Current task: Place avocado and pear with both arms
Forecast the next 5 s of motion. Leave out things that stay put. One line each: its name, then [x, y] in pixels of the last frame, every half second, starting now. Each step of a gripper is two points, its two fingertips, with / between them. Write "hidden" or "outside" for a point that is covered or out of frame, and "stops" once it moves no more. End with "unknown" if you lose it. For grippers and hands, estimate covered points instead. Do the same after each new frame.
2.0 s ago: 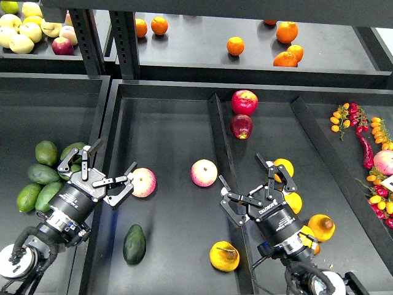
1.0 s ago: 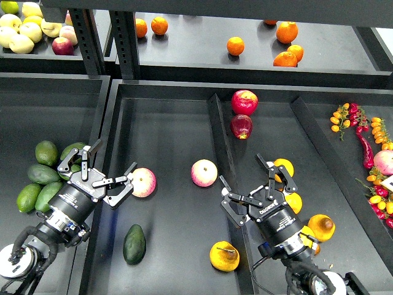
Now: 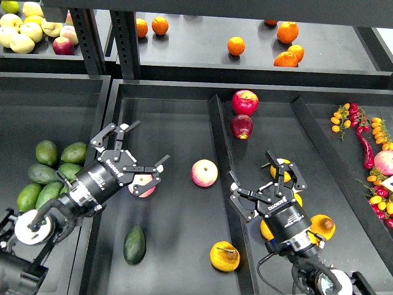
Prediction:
robot's left gripper: [154, 124]/[176, 159] [181, 131]/[170, 169] [171, 188]/[140, 198] [160, 222]/[127, 221] [160, 233]/[128, 230] [156, 243]/[125, 239] [156, 241]/[125, 237] [158, 231]/[127, 227] [147, 231]/[116, 223] [145, 248]/[116, 242] [147, 250]/[133, 248]
robot's right gripper: [269, 156]/[235, 172] [282, 152]/[247, 166] [291, 151]/[256, 164] [290, 151]/[255, 164] [288, 154]/[253, 167] [288, 154]/[253, 167] [287, 155]/[253, 168] stops

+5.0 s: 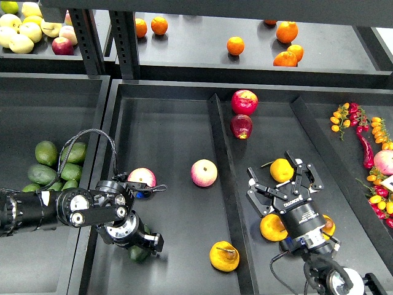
dark green avocado: [139, 243] [149, 230] [112, 150] [48, 175] [45, 199] [50, 206] [56, 219] [56, 220] [57, 221] hidden hidden
robot's left gripper: [147, 250]/[133, 248] [155, 232]/[145, 232] [121, 151]/[111, 156] [50, 180]/[39, 187] [48, 198]/[32, 208] [56, 197]/[30, 213] [72, 167]/[45, 188] [113, 91]/[118, 127] [110, 105]/[137, 132] [97, 126]/[128, 150] [95, 134]/[127, 159]
robot's right gripper: [286, 157]/[252, 170] [286, 157]/[252, 170] [290, 150]/[255, 164] [288, 151]/[253, 164] [287, 152]/[252, 165] [285, 152]/[251, 166] [285, 153]/[250, 167] [281, 158]/[247, 173] [266, 176]/[235, 196] [281, 195]/[270, 232] [274, 204]/[276, 240]

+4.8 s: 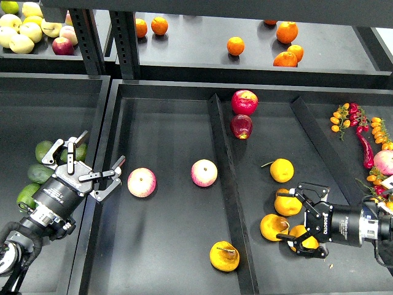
yellow pear: [225, 256] [225, 256] [225, 256] [225, 256] [224, 257] [221, 242] [232, 213] [263, 229] [278, 252] [282, 257] [283, 258]
robot's left gripper: [95, 135]/[127, 160] [97, 135]/[129, 160] [100, 143]/[131, 168] [102, 147]/[133, 172] [102, 147]/[133, 172] [102, 148]/[132, 173] [102, 148]/[132, 173] [102, 149]/[132, 174] [104, 150]/[134, 175] stops
robot's right gripper: [284, 193]/[282, 230] [252, 223]/[258, 258] [240, 235]/[246, 270] [233, 238]/[238, 265] [230, 246]/[232, 261] [229, 253]/[230, 259] [224, 209]/[224, 215] [278, 229]/[277, 236] [286, 246]/[286, 254] [288, 250]/[288, 263] [294, 237]/[294, 272]

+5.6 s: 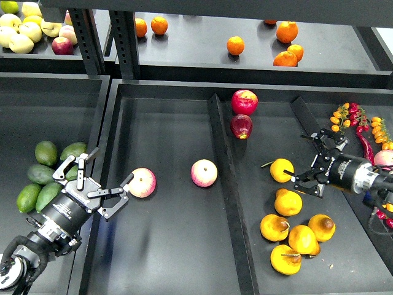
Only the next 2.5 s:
robot's left gripper: [105, 153]/[135, 178] [109, 155]/[139, 180] [118, 161]/[147, 187] [124, 161]/[152, 188] [118, 137]/[148, 164] [118, 140]/[147, 167]
robot's right gripper: [315, 149]/[301, 182] [266, 140]/[239, 155] [259, 165]/[232, 184] [242, 169]/[213, 194] [268, 150]/[236, 168] [281, 146]/[248, 162]

